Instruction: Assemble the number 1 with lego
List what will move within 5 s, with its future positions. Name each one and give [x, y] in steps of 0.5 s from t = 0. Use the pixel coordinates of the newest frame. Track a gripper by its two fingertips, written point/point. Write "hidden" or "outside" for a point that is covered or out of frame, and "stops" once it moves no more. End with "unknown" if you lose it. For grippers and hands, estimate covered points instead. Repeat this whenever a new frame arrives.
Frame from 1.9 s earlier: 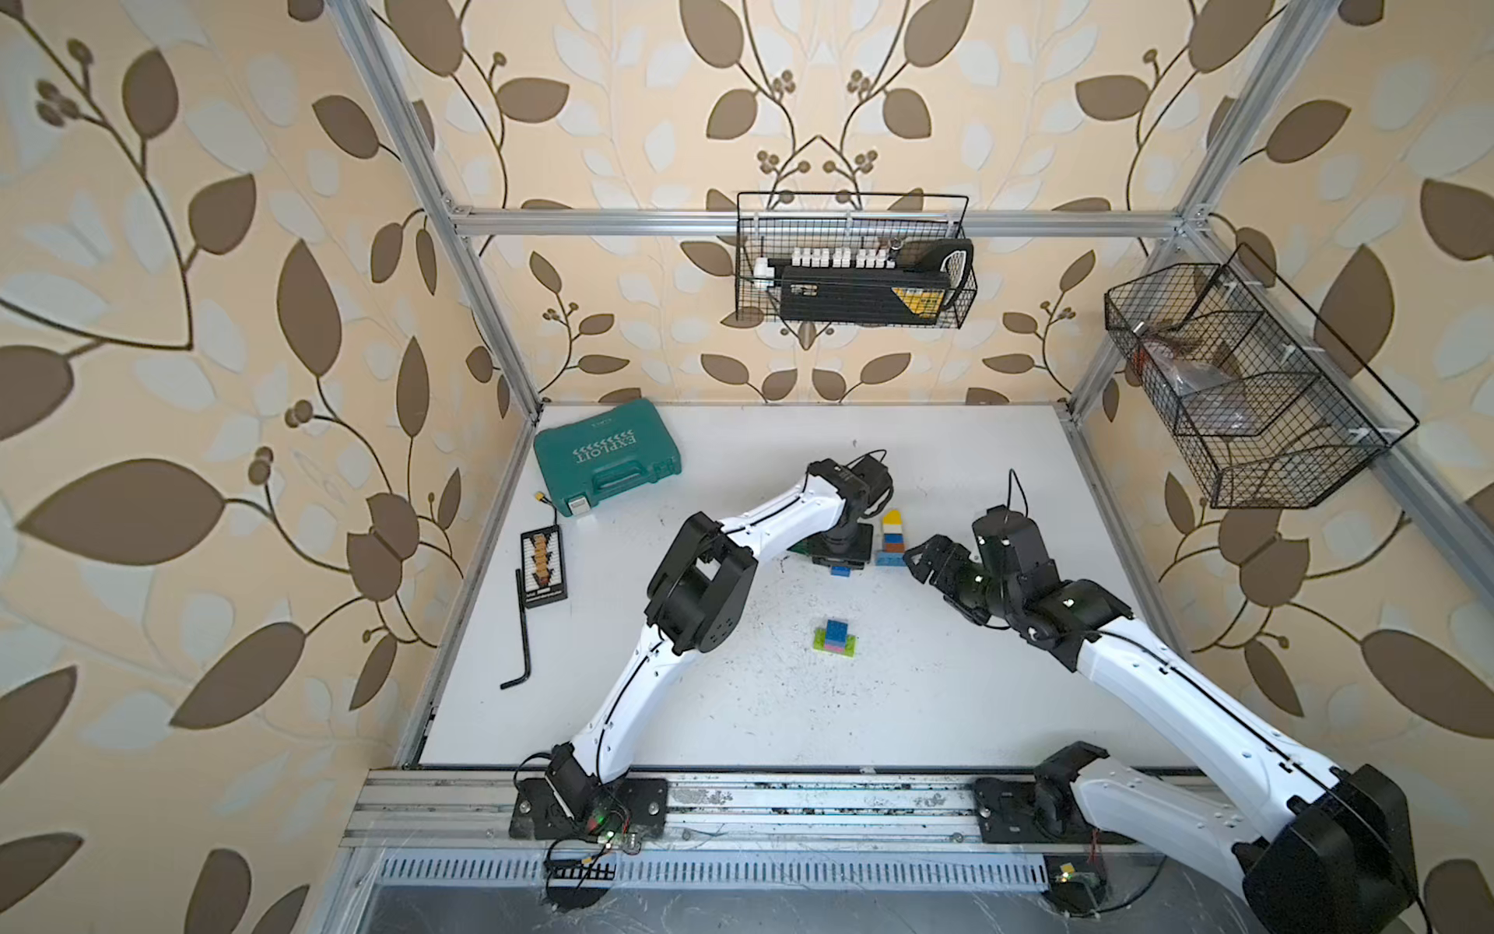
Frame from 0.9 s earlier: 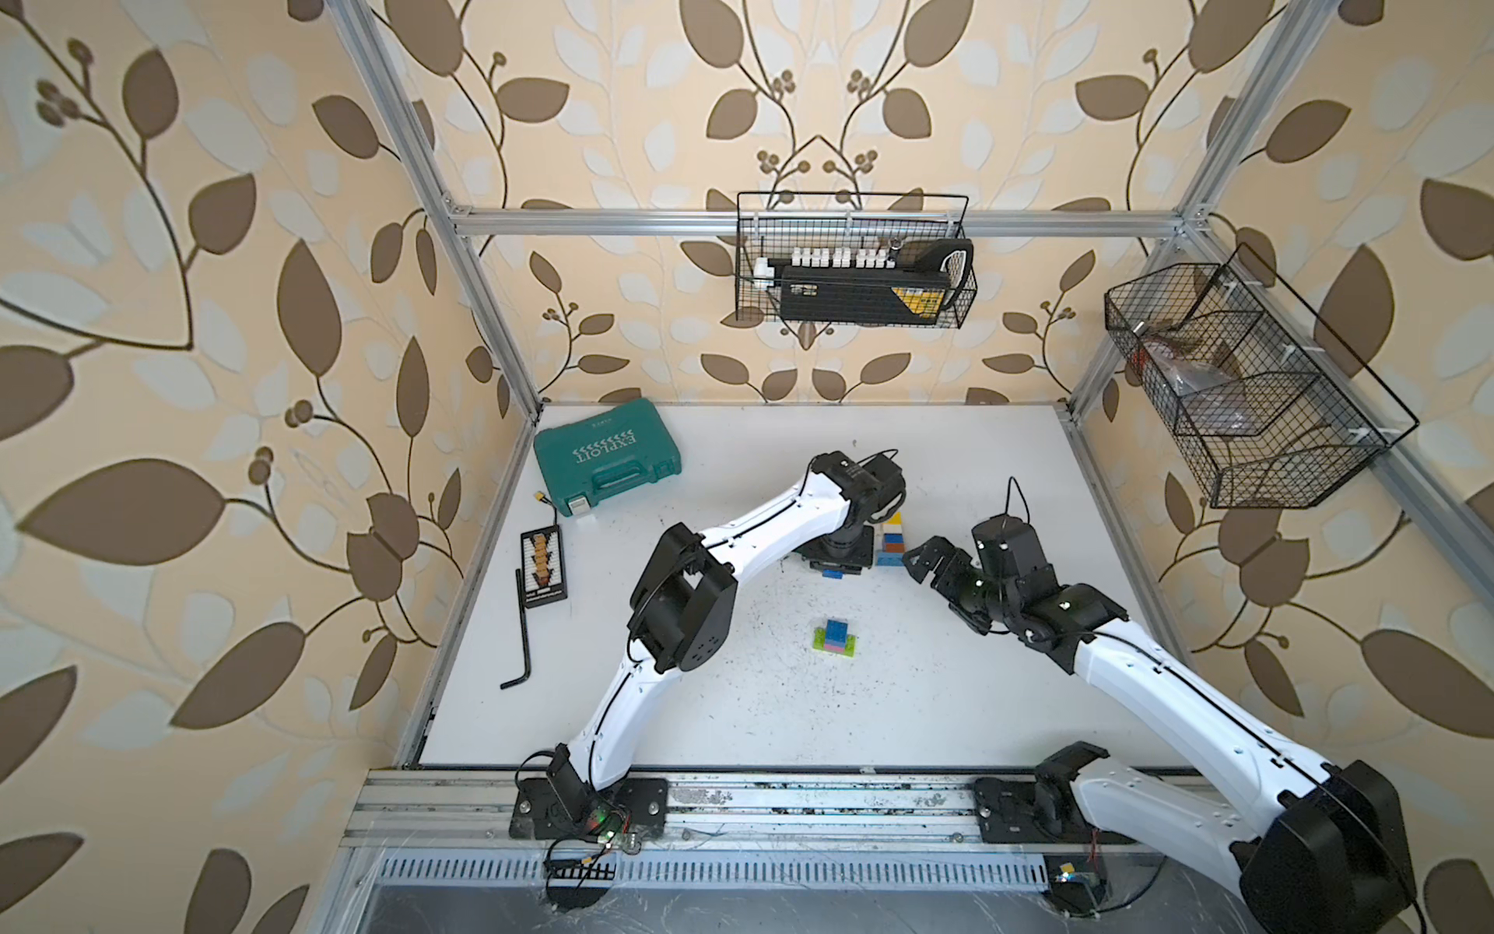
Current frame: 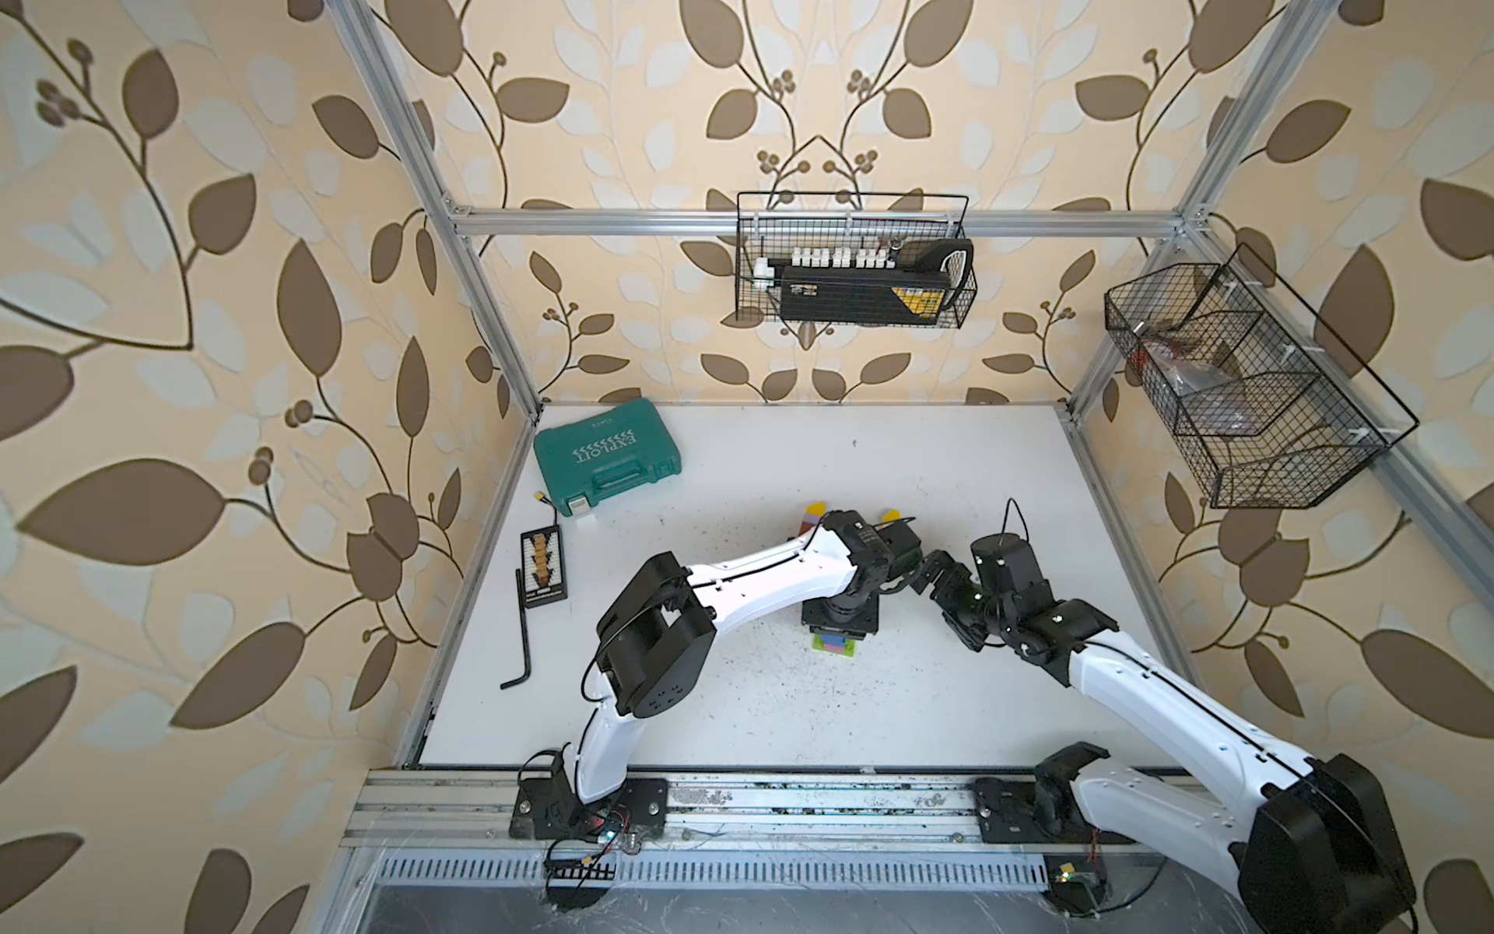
dark blue lego brick: [836, 630] [836, 630] [836, 630] [836, 630] [836, 630] [836, 630] [834, 630] [824, 630] [800, 629] [768, 626] [766, 623]
lime, pink and light blue lego stack: [833, 637] [833, 637] [833, 637] [833, 637] [835, 639] [836, 640] [834, 640] [824, 640] [800, 639] [768, 638] [766, 637]
left gripper: [822, 628]/[850, 630] [824, 628]/[852, 633] [822, 630]/[850, 633] [822, 627]/[850, 631] [822, 627]/[850, 630] [822, 628]/[850, 630] [820, 628]/[850, 630] [810, 628]/[838, 629] [786, 627]/[815, 628] [754, 626]/[784, 628] [738, 611]/[787, 618]
right gripper: [910, 572]/[922, 593] [910, 572]/[922, 593] [910, 572]/[922, 593] [906, 572]/[920, 593] [903, 572]/[919, 594] [901, 572]/[917, 595] [901, 572]/[917, 596] [899, 574]/[917, 597] [898, 574]/[917, 597] [897, 574]/[915, 596] [875, 557]/[895, 577]

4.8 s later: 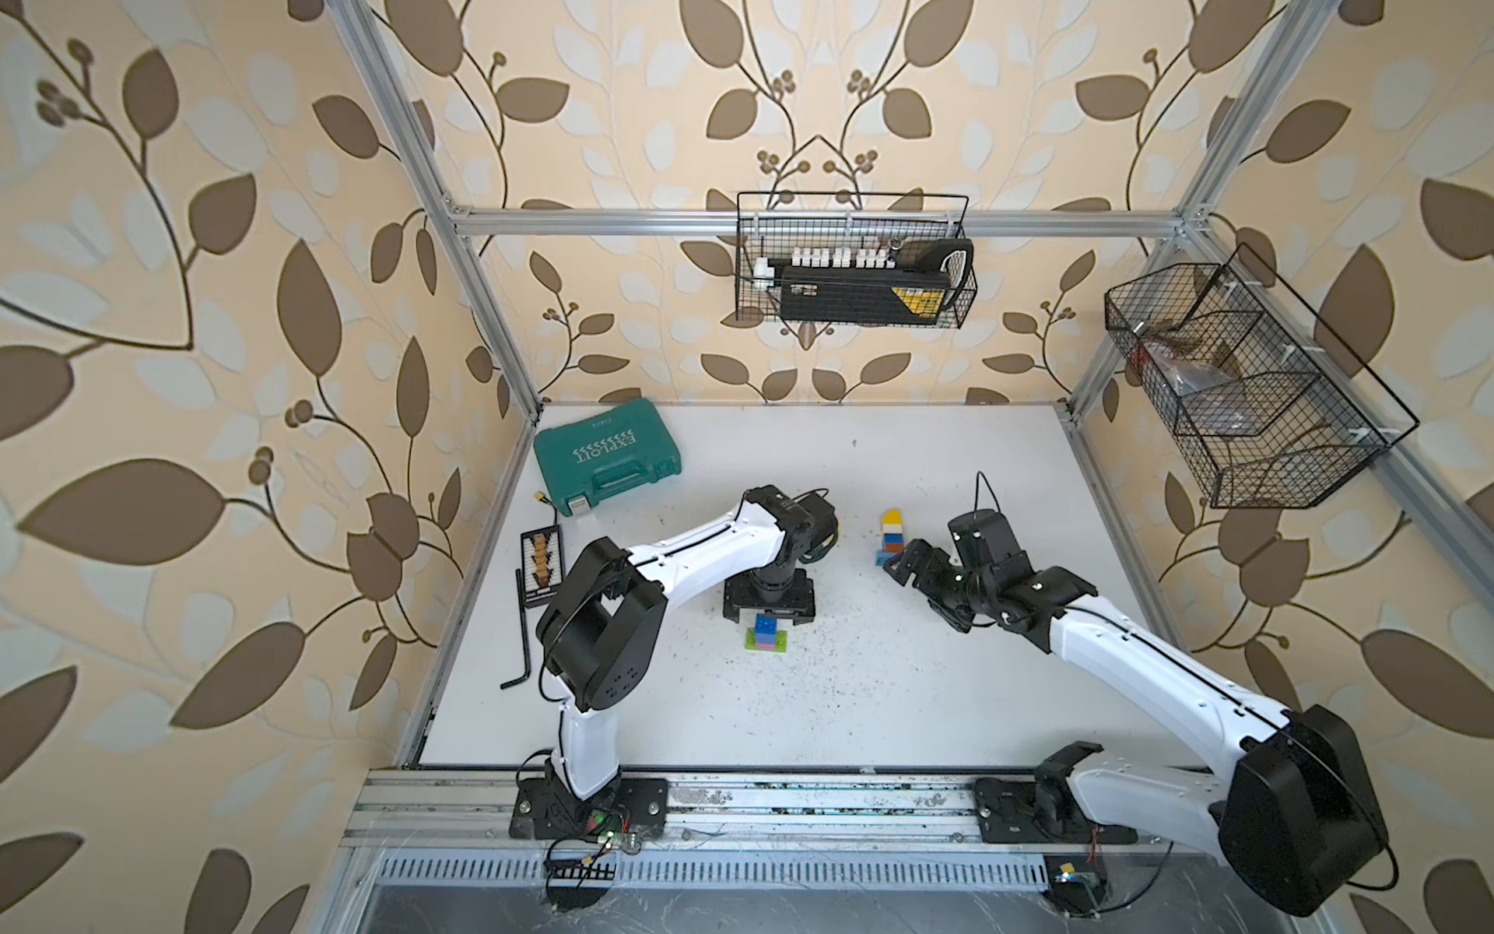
left gripper: [740, 619]/[796, 621] [735, 598]/[774, 613] [729, 577]/[753, 605] [727, 564]/[741, 599] [731, 560]/[745, 595] [731, 560]/[745, 595] [724, 570]/[740, 607] [716, 576]/[735, 613] stops
right gripper: [885, 563]/[901, 584] [861, 549]/[886, 566] [838, 536]/[871, 548] [823, 528]/[859, 537] [822, 528]/[854, 537] [824, 528]/[852, 535] [838, 579]/[859, 588] [825, 603]/[843, 619] [813, 628]/[827, 650] stops

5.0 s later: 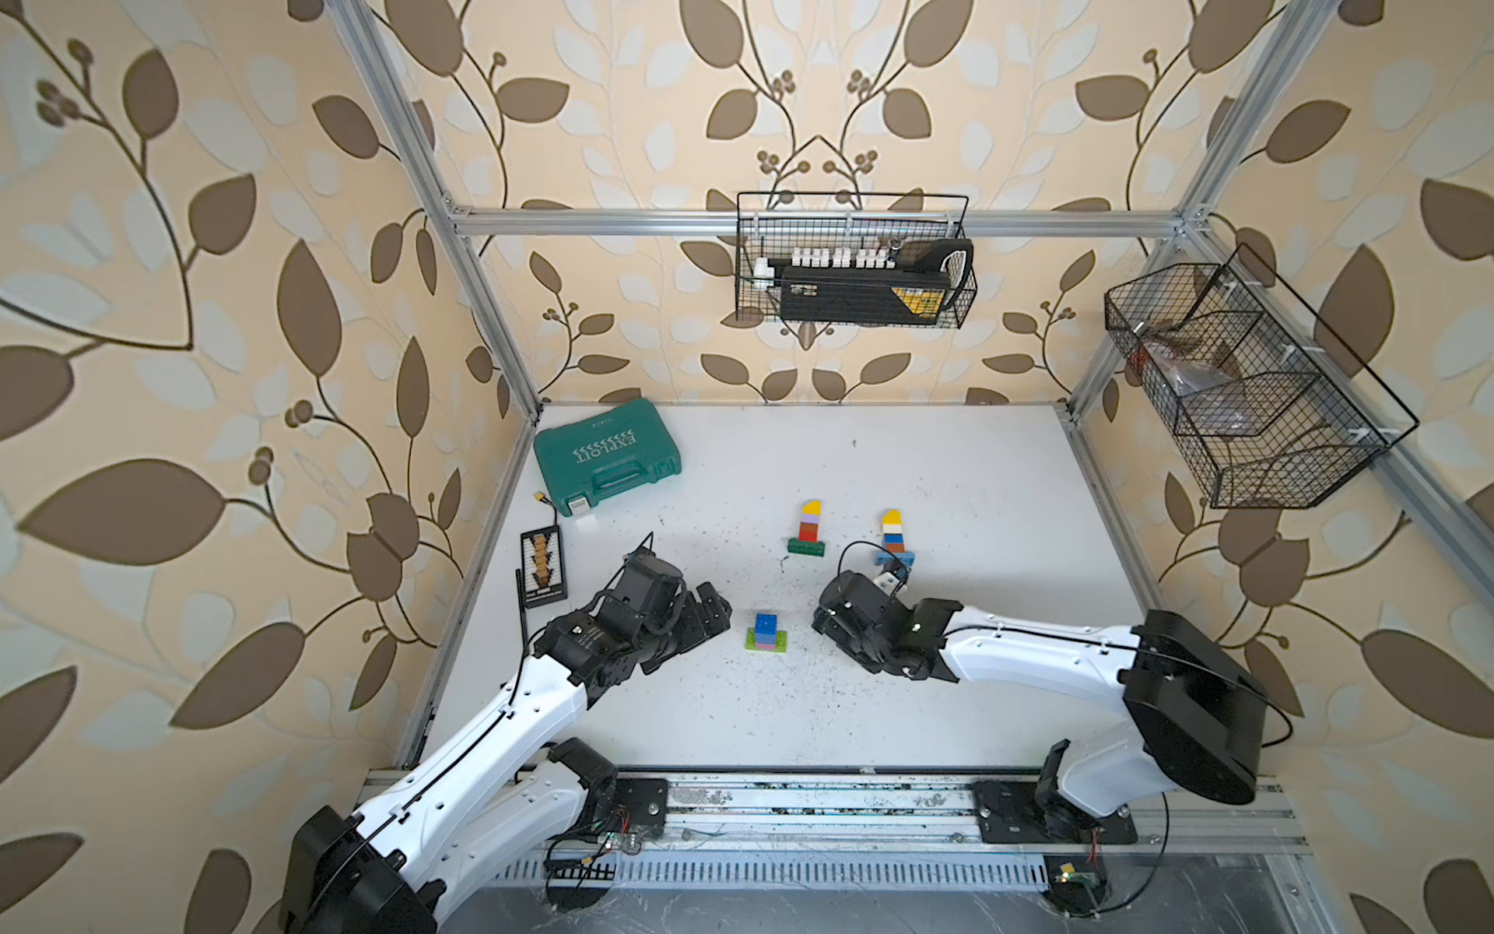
yellow lego brick: hidden hidden hidden hidden [843, 626] [857, 630] [881, 635] [886, 636] [880, 646] [868, 666] [866, 670]
left gripper: [707, 584]/[728, 621] [708, 584]/[728, 621] [710, 584]/[728, 621] [710, 584]/[728, 621] [710, 584]/[728, 621] [710, 585]/[728, 621] [710, 585]/[728, 621] [710, 585]/[728, 621] [708, 585]/[728, 621] [706, 584]/[726, 621] [735, 607]/[749, 638]
right gripper: [815, 621]/[829, 642] [817, 622]/[831, 643] [819, 623]/[833, 644] [824, 626]/[845, 635] [829, 628]/[857, 626] [844, 626]/[873, 626] [874, 621]/[906, 627] [888, 615]/[924, 626] [886, 636]/[922, 649] [879, 661]/[914, 678] [913, 630]/[917, 659]

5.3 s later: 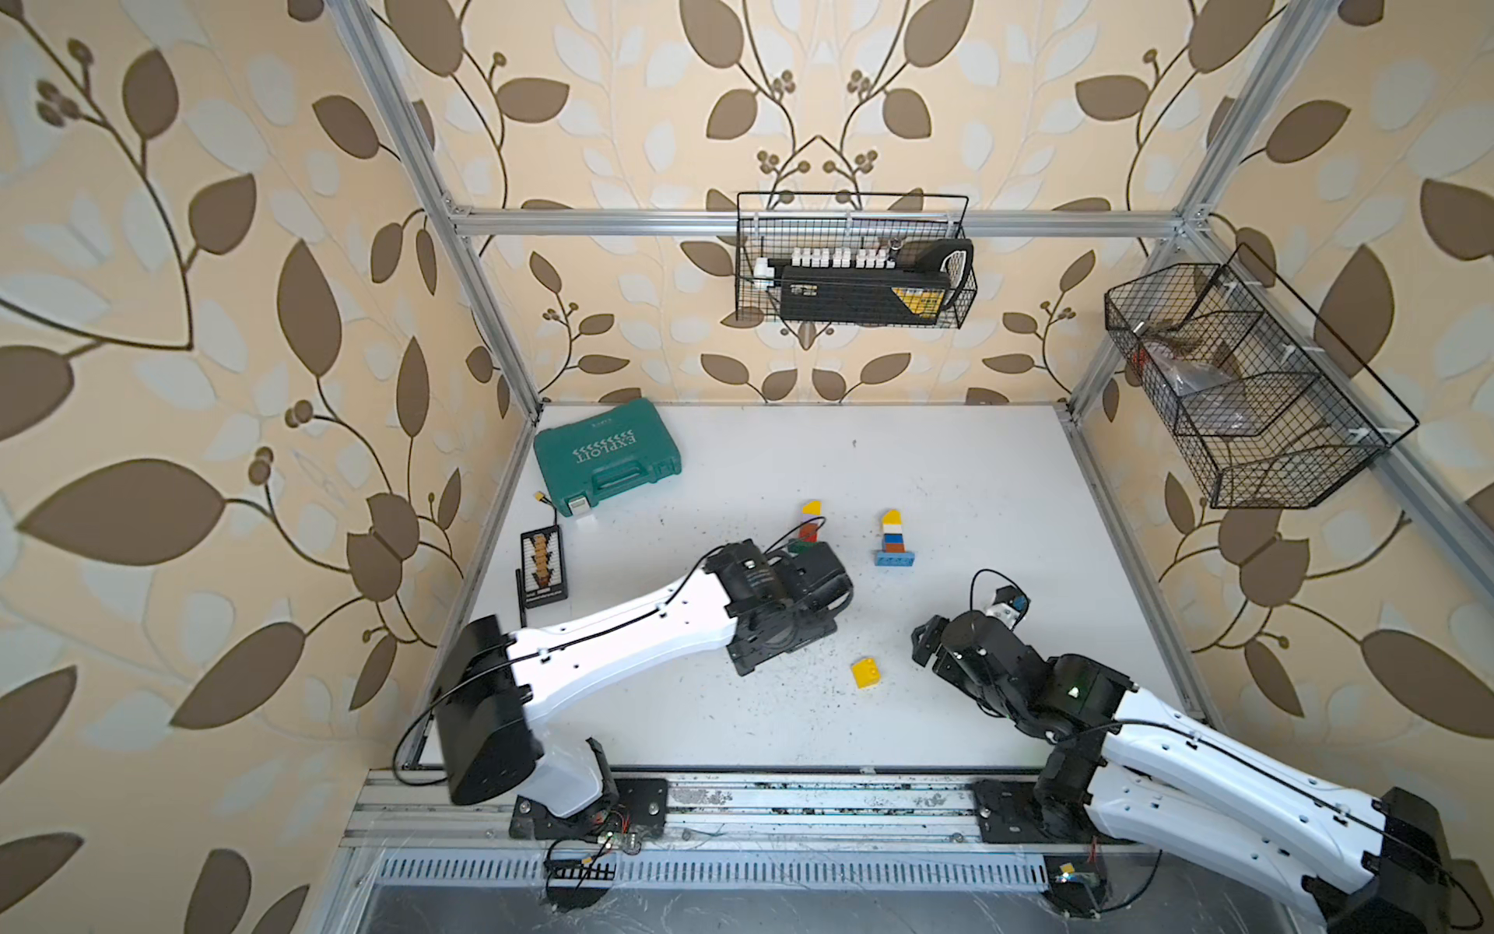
left gripper: [794, 630]/[826, 619] [836, 672]/[880, 658] [850, 672]/[885, 665] [852, 675]/[882, 670] [847, 674]/[877, 673] [842, 672]/[872, 676] [840, 671]/[870, 676] [838, 668]/[868, 674] [836, 665]/[866, 672] [832, 660]/[863, 667] [799, 642]/[829, 647]
right gripper: [917, 628]/[917, 661] [938, 619]/[941, 651] [962, 621]/[966, 658] [962, 623]/[966, 661] [961, 623]/[966, 661] [959, 623]/[963, 661] [959, 623]/[961, 660] [958, 622]/[960, 659] [957, 621]/[959, 658] [955, 621]/[958, 658] [938, 623]/[940, 657]

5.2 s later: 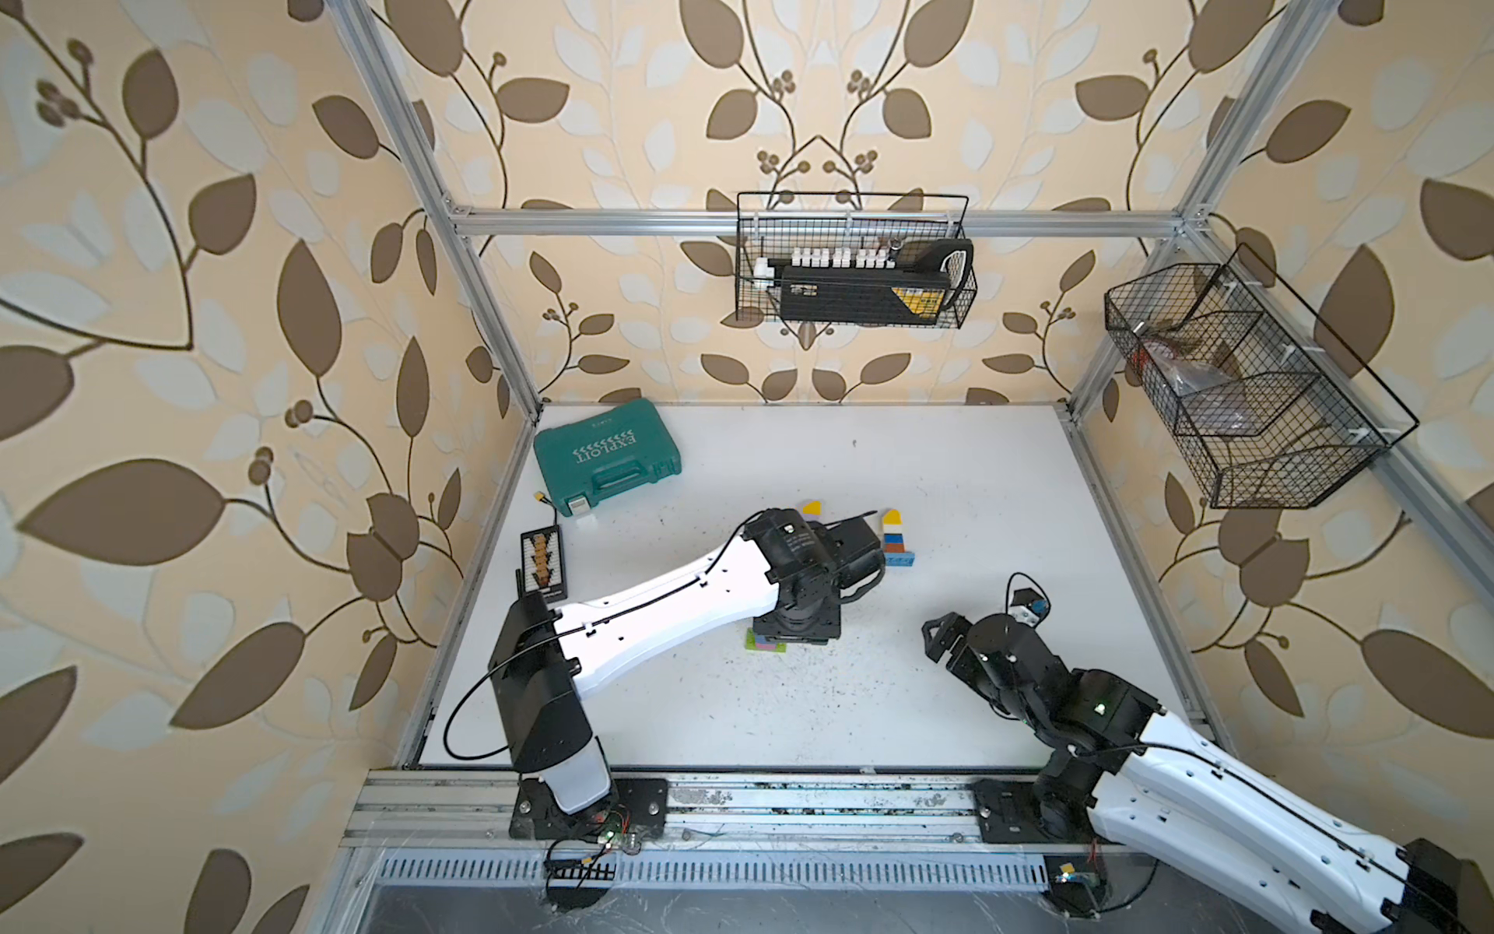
left gripper: [777, 630]/[808, 635] [748, 625]/[778, 628] stops

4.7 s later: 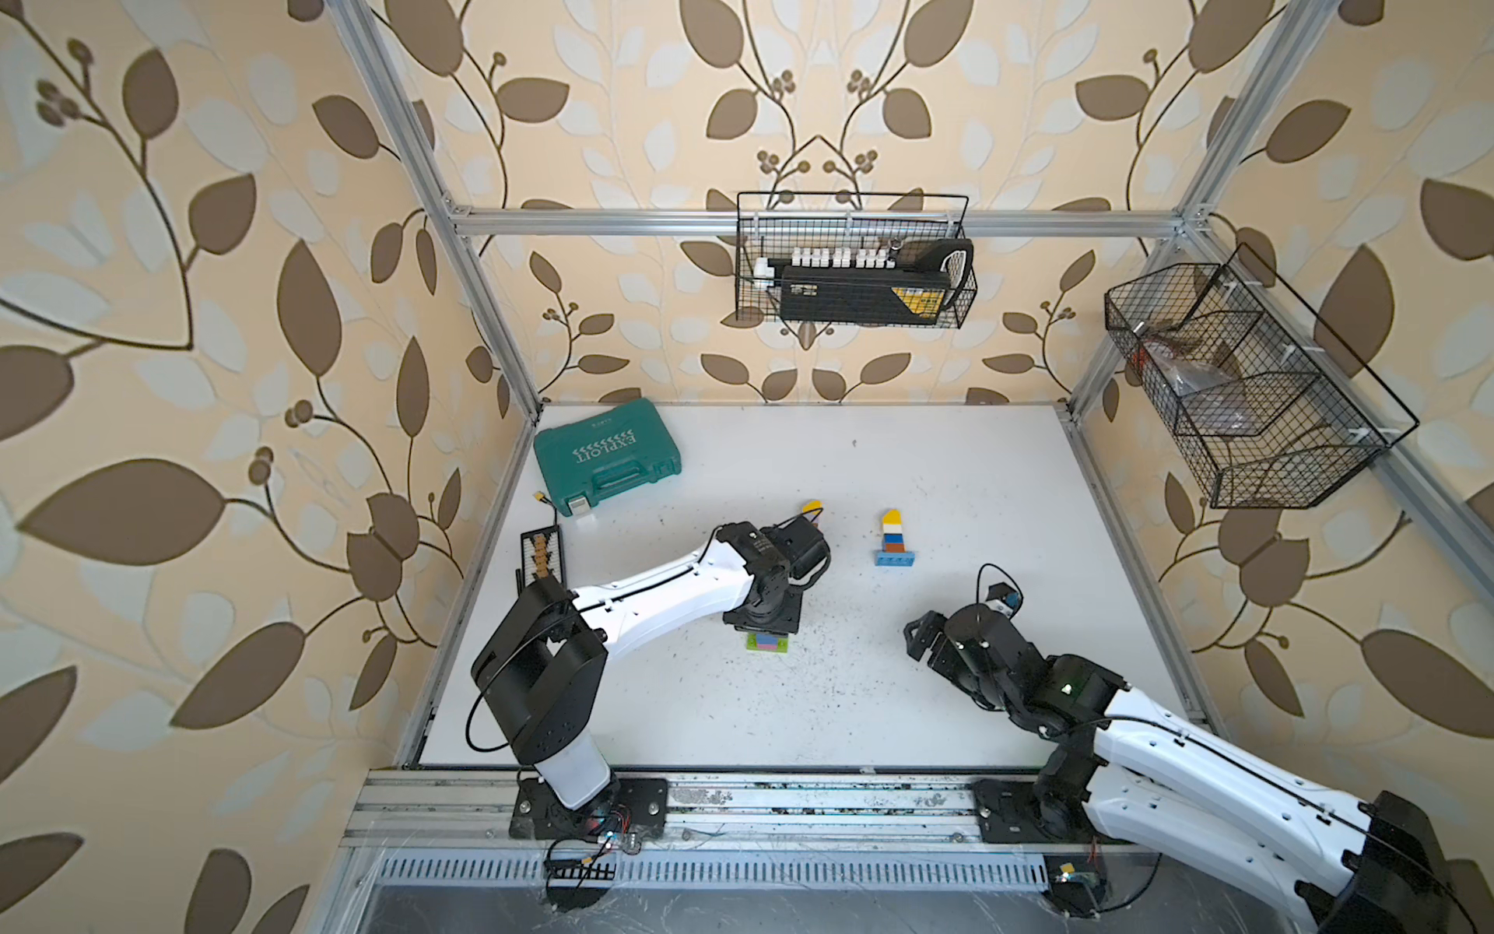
dark blue lego brick: hidden hidden hidden [766, 623] hidden hidden hidden hidden hidden [754, 642] [755, 653]
lime, pink and light blue lego stack: [766, 637] [768, 637] [768, 637] [768, 637] hidden hidden hidden hidden [763, 635] [756, 658] [755, 676]

